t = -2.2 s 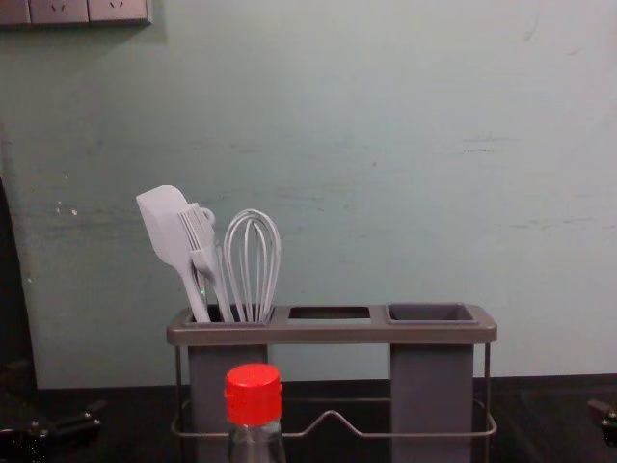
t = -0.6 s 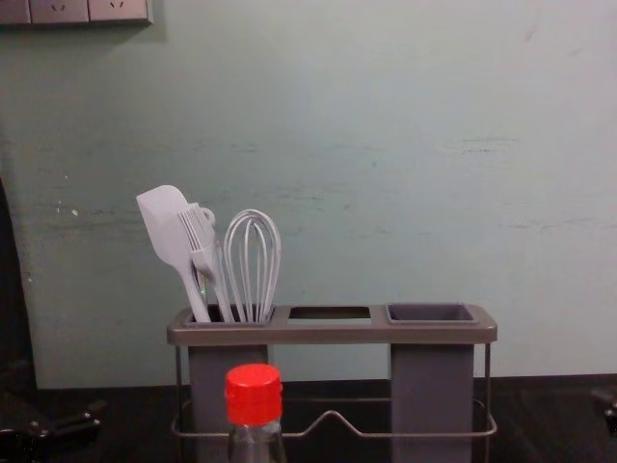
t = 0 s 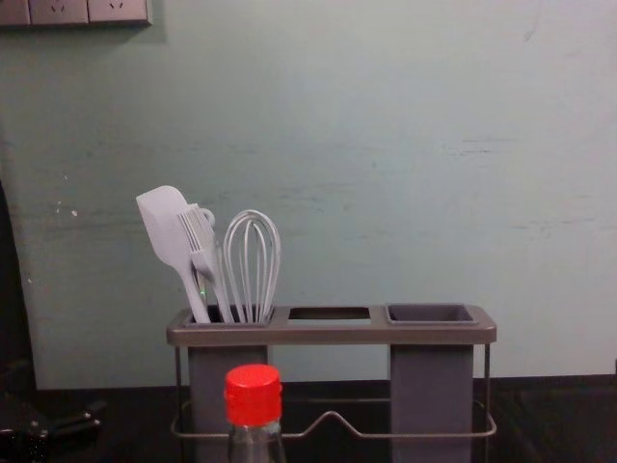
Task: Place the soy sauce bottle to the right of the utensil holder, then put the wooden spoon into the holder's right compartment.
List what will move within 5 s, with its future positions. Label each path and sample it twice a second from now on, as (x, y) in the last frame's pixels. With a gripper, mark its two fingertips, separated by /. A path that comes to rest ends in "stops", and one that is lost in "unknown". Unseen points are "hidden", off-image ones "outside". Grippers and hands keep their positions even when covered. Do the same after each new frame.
soy sauce bottle with red cap: (255, 417) (255, 417) (255, 417) (255, 417) (255, 417) (255, 417) (255, 417) (255, 417) (262, 414) (280, 407) (298, 400)
robot's right gripper: outside (577, 362)/outside (386, 412)/(451, 361) (267, 441)/(343, 382) (220, 440)/(300, 380) (184, 433)/(267, 378) (171, 424)/(255, 371) (174, 421)/(255, 372) (192, 409)/(239, 380) (202, 404)/(234, 385) (198, 380)/(231, 358)

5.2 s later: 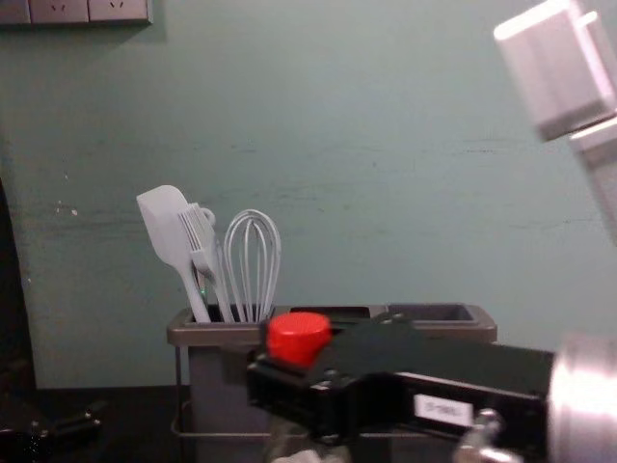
soy sauce bottle with red cap: (305, 397) (493, 389) (604, 383) (599, 381) (590, 381) (578, 385) (574, 388) (569, 386) stops
robot's right gripper: (225, 365)/(257, 343) (441, 328)/(466, 308) (595, 301)/outside (577, 305)/(600, 295) (540, 302)/(563, 294) (532, 314)/(554, 305) (527, 319)/(549, 310) (515, 322)/(560, 305) (516, 310)/(577, 288) (541, 252)/(604, 231) (504, 239)/(569, 211)

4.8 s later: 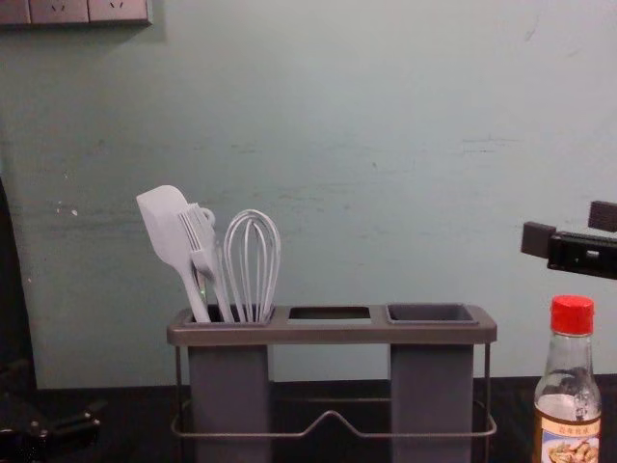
robot's right gripper: (527, 241)/(591, 215) (441, 260)/(508, 228) (350, 320)/(423, 276) outside/(398, 409) outside outside outside outside outside outside outside

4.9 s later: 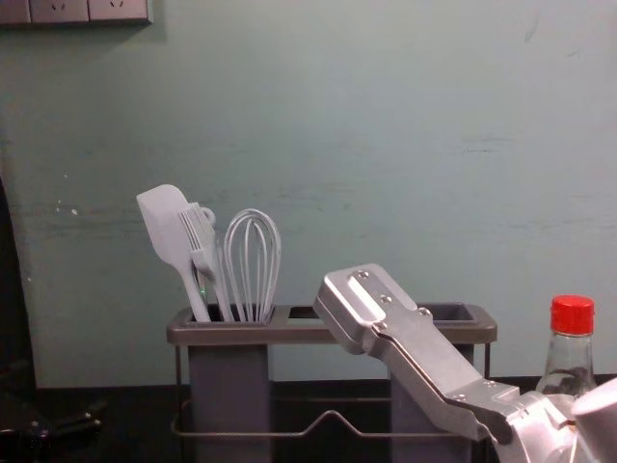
wooden spoon: hidden hidden (319, 447) (347, 384) (396, 307) (431, 205) (441, 138) (425, 149) (414, 185) (409, 208) (411, 226)
robot's right gripper: outside outside outside (277, 366)/(353, 325) (301, 236)/(380, 207) (349, 76)/(424, 61) (373, 36)/(442, 20) (351, 68)/(414, 50) (343, 109)/(402, 91) (348, 135)/(407, 116) (365, 150)/(428, 130)

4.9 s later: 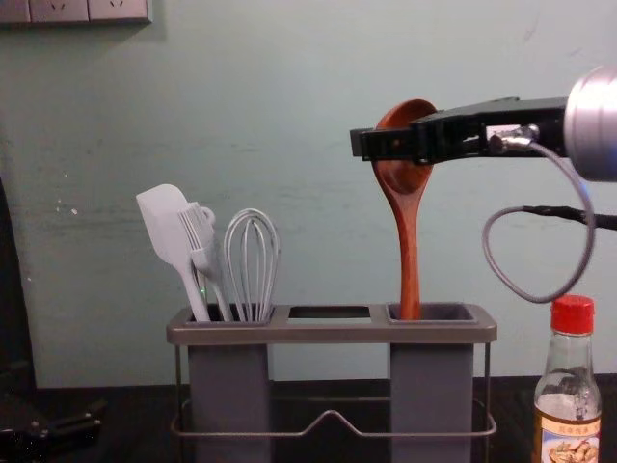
wooden spoon: (407, 220) (426, 252) (436, 291) (435, 319) (442, 325) (450, 330) (454, 334) stops
robot's right gripper: (360, 144)/(423, 124) (393, 178)/(457, 158) (405, 217)/(470, 198) (401, 252)/(464, 233) (402, 259)/(465, 241) (396, 263)/(471, 241) (409, 214)/(487, 192) (443, 171)/(524, 152) (496, 200)/(583, 168) (559, 284)/outside (587, 414)/outside

